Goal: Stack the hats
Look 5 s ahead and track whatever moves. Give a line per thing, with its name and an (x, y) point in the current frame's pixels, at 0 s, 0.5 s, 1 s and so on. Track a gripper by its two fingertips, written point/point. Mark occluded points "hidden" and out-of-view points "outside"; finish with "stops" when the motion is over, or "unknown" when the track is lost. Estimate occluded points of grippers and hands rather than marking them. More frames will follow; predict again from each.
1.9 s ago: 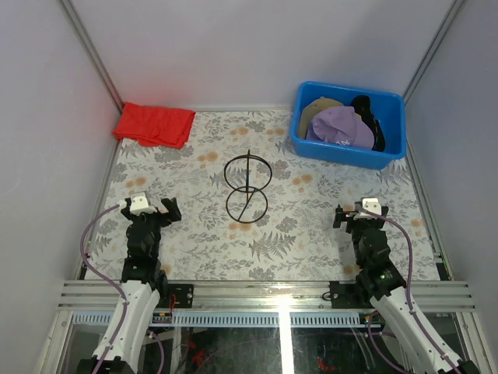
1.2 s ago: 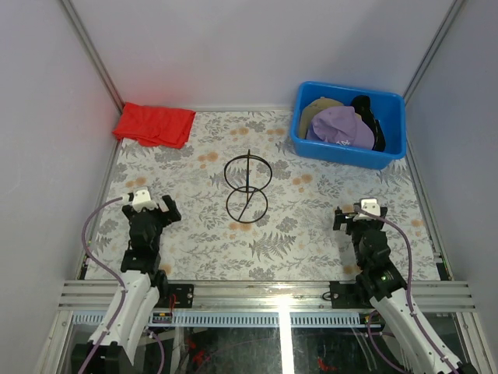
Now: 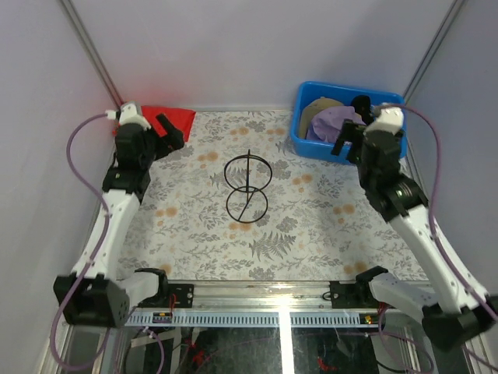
purple cap: (340, 128) (340, 128) (340, 128) (340, 129) (338, 124) (319, 125) (284, 140) (270, 159) (257, 161) (256, 166) (265, 170)
robot's left gripper: (157, 144)/(182, 133) (175, 143)/(199, 134) (177, 146)/(201, 137) (179, 148)/(202, 139) (189, 142)/(204, 137) (216, 124)/(235, 120) (224, 125)/(240, 120) (227, 153)/(241, 145) (232, 159)/(243, 150) (259, 152)/(261, 140) (251, 139)/(251, 138)
robot's right gripper: (340, 136)/(372, 142) (325, 125)/(351, 130) (320, 112)/(342, 119) (330, 119)/(334, 121) (345, 115)/(345, 115) (330, 115)/(330, 115) (301, 119)/(301, 119) (289, 141)/(289, 141) (270, 142)/(270, 142) (270, 142)/(270, 142) (289, 149)/(289, 149)

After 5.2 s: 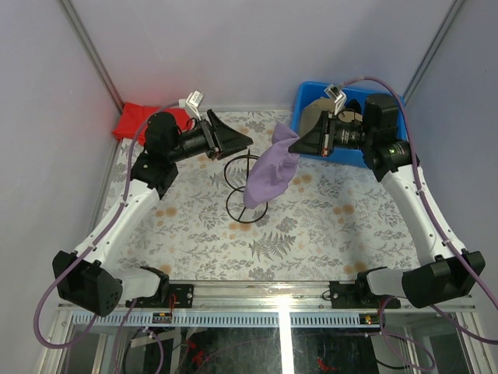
purple cap: (272, 169) (276, 157) (278, 152) (282, 156) (285, 162) (264, 135) (262, 119) (262, 118) (258, 118) (235, 88) (223, 116)
robot's left gripper: (248, 145)/(252, 140) (253, 160)/(254, 145) (274, 151)/(258, 130) (299, 144)/(279, 123) (299, 145)/(296, 140) (267, 107)/(267, 107) (252, 83)/(251, 83) (249, 83)/(248, 83) (243, 96)/(238, 94) (197, 125)/(191, 111) (166, 169)/(174, 144)
robot's right gripper: (289, 148)/(289, 148) (296, 127)/(296, 127) (300, 122)/(300, 122) (296, 126)/(296, 126) (295, 130)/(295, 130) (306, 129)/(310, 130) (309, 139)/(307, 150) (306, 131)/(299, 142) (294, 129)/(294, 129) (274, 91)/(274, 91) (254, 111)/(254, 111)

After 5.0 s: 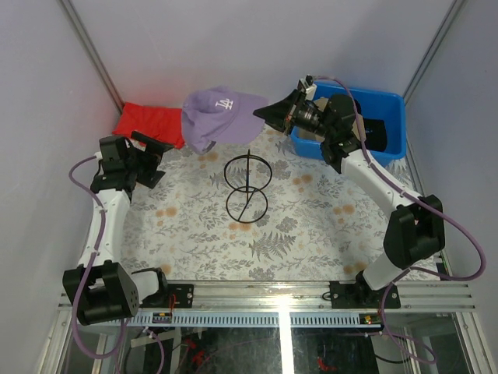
purple cap: (223, 118) (243, 163) (247, 169) (252, 176) stops
robot's left gripper: (165, 170)/(173, 145) (172, 182)/(180, 158) (199, 191)/(208, 171) (205, 194)/(214, 175) (207, 197)/(217, 178) (205, 190)/(215, 172) (191, 176)/(200, 156) (190, 162)/(198, 141) (189, 156)/(197, 135) stops
robot's right gripper: (254, 113)/(254, 113) (271, 156)/(271, 156) (293, 173)/(293, 174) (294, 190)/(295, 193) (296, 190)/(301, 197) (313, 166)/(322, 173) (332, 128)/(346, 138) (349, 106)/(361, 126) (352, 93)/(364, 113) (362, 81)/(380, 96) (346, 103)/(365, 117)

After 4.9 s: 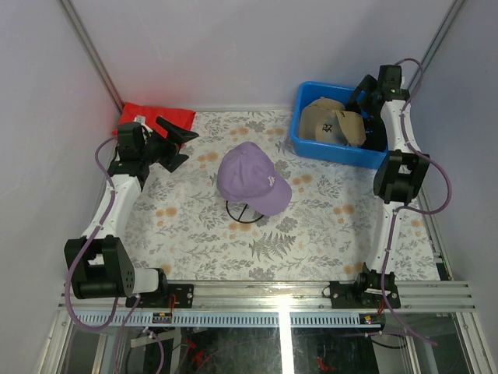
black cap: (367, 127) (365, 129) (366, 130) (368, 135) (368, 136) (368, 136) (370, 134) (372, 129) (374, 124) (382, 104) (352, 62)
tan cap with lettering: (349, 127) (345, 127) (343, 130) (337, 139) stops
robot's left gripper: (188, 155)/(197, 134) (188, 156)/(196, 135) (188, 150)/(196, 129) (194, 152)/(203, 132) (195, 156)/(204, 136) (201, 159)/(209, 140) (202, 161)/(211, 141) (203, 161)/(211, 142) (203, 162)/(212, 142) (204, 150)/(212, 130) (242, 90)/(251, 75)
robot's right gripper: (349, 103)/(368, 117) (349, 114)/(349, 114) (359, 104)/(359, 104) (360, 99)/(369, 103) (354, 104)/(371, 109) (378, 146)/(392, 161) (367, 143)/(372, 159) (373, 135)/(376, 150) (374, 134)/(375, 144) (385, 122)/(385, 122) (381, 74)/(381, 74)

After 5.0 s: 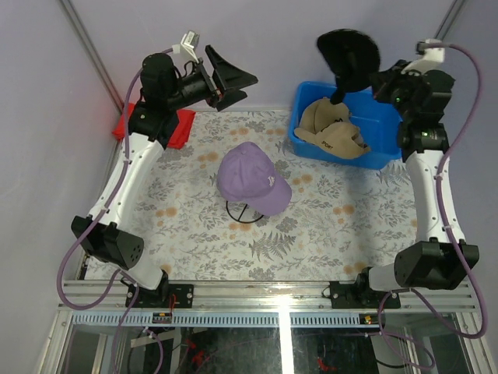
black cap: (349, 59) (317, 81) (307, 94) (300, 105) (302, 93) (299, 68) (295, 65) (290, 68) stops
robot's left gripper: (244, 91)/(252, 75) (261, 86)/(254, 53) (275, 102)/(269, 68) (283, 113)/(281, 81) (288, 90)/(288, 89) (286, 69)/(286, 68) (283, 73)/(283, 72) (279, 74)/(278, 73) (279, 79)/(279, 78) (280, 79)/(280, 78) (280, 84)/(280, 79)
robot's right gripper: (372, 75)/(372, 75) (326, 107)/(326, 107) (329, 114)/(329, 114) (334, 114)/(334, 114) (333, 123)/(335, 122) (315, 121)/(335, 120) (332, 110)/(328, 121) (329, 99)/(319, 112) (324, 97)/(315, 106) (322, 97)/(316, 102) (316, 97)/(316, 97)

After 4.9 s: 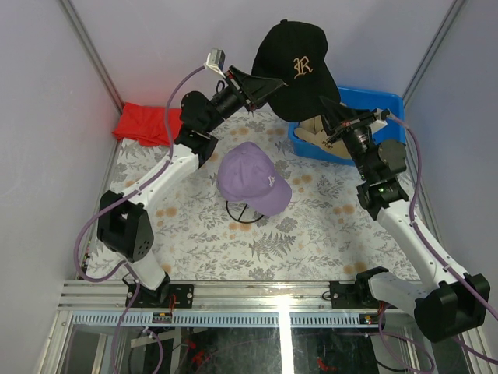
black cap: (296, 71) (272, 72) (257, 88) (256, 84) (257, 86) (253, 96) (236, 137) (237, 153) (254, 169) (260, 176) (261, 177)
robot's left gripper: (281, 82)/(281, 79) (194, 115)/(194, 101) (200, 186)/(206, 169) (211, 185)/(218, 169) (220, 182)/(225, 171) (225, 176)/(226, 175) (226, 174)/(226, 174) (226, 174)/(226, 174) (226, 177)/(226, 176) (226, 180)/(226, 180) (220, 185)/(222, 181)
robot's right gripper: (319, 97)/(319, 97) (300, 88)/(300, 88) (289, 93)/(289, 93) (289, 92)/(289, 92) (291, 93)/(291, 93) (287, 100)/(287, 100) (265, 137)/(265, 138) (263, 157)/(263, 157) (286, 175)/(286, 175) (290, 184)/(290, 184) (292, 175)/(292, 176)

